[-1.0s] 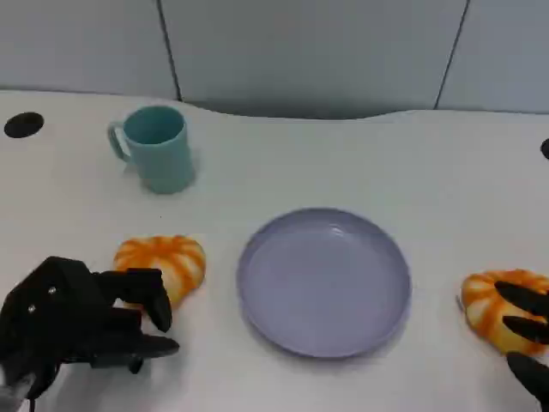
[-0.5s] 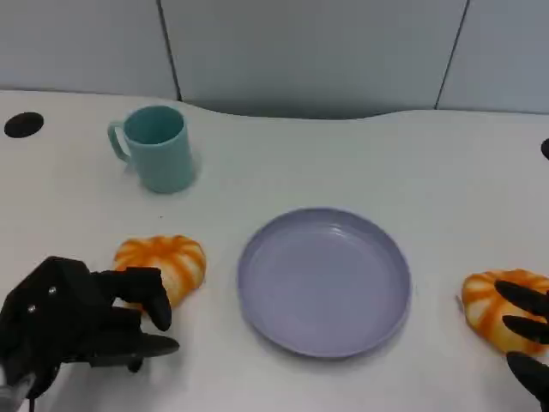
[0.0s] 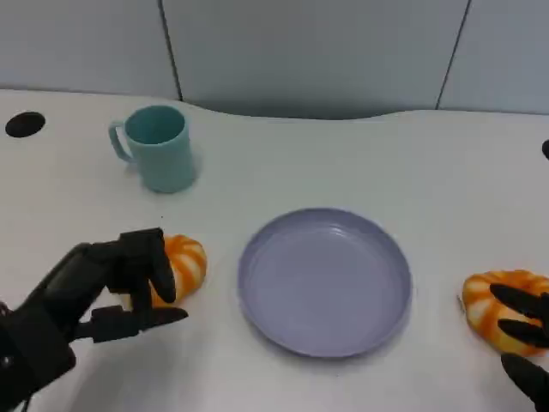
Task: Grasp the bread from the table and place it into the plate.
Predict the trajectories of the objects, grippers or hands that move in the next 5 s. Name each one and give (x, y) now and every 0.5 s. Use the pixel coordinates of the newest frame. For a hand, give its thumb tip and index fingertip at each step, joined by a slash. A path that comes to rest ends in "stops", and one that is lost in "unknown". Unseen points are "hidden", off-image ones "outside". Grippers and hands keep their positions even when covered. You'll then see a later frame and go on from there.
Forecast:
orange striped round bread: (160, 274) (160, 274) (162, 268) (165, 262) (169, 248) (173, 228) (178, 208) (238, 205) (298, 202) (320, 213) (341, 224)
left black robot hand: (188, 314)/(172, 301) (159, 312)/(199, 255) (154, 302)/(193, 243) (149, 292)/(188, 231) (149, 277)/(185, 217) (151, 261)/(184, 202) (153, 244)/(183, 188) (213, 247)/(242, 183) (274, 250)/(302, 178) (275, 265)/(323, 199) (276, 281)/(343, 220)
right black robot hand: (502, 355)/(490, 287) (496, 353)/(484, 285) (496, 352)/(485, 284) (497, 352)/(487, 282) (497, 351)/(488, 280) stops

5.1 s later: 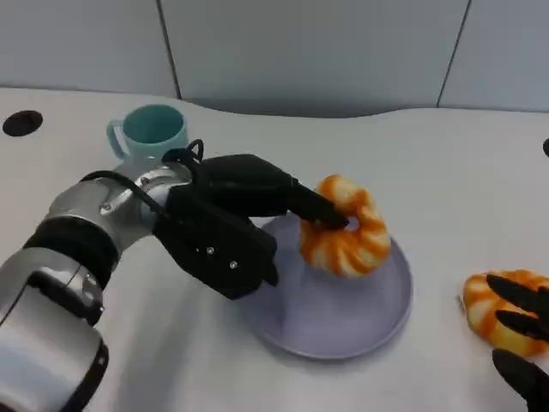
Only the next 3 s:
orange striped round bread: (345, 227) (314, 214) (305, 225) (304, 254) stops
left black robot hand: (276, 284)/(347, 224) (255, 267)/(323, 211) (248, 263)/(318, 211) (249, 271)/(320, 223) (226, 239)/(284, 179) (179, 265)/(205, 226) (179, 312)/(166, 302)

